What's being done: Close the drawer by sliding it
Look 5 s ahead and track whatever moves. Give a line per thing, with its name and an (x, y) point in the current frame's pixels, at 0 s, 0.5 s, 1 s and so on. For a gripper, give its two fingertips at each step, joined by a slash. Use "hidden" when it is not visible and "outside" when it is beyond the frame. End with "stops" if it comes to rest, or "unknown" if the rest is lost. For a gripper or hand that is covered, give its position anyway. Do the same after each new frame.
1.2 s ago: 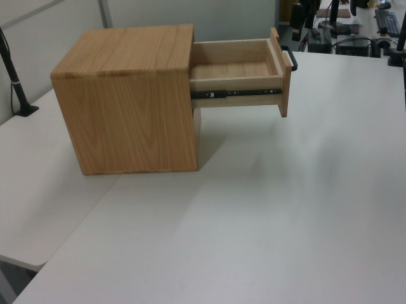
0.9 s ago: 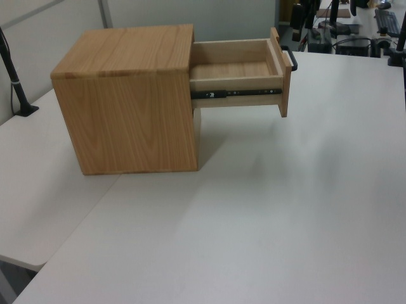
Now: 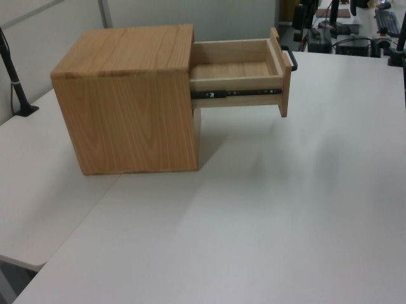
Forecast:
wooden drawer with black handle: (237, 73) (237, 73) (237, 73) (228, 73) (211, 74) (181, 75) (157, 76) (151, 77) stops
gripper: (307, 29)/(297, 41) (303, 30)/(304, 43) (304, 52)/(304, 56) (293, 66)/(293, 67) (271, 69)/(271, 69) (237, 71)/(237, 71) (212, 69)/(212, 69) (207, 69)/(207, 69) (225, 64)/(225, 64) (276, 48)/(276, 48) (313, 35)/(309, 39)

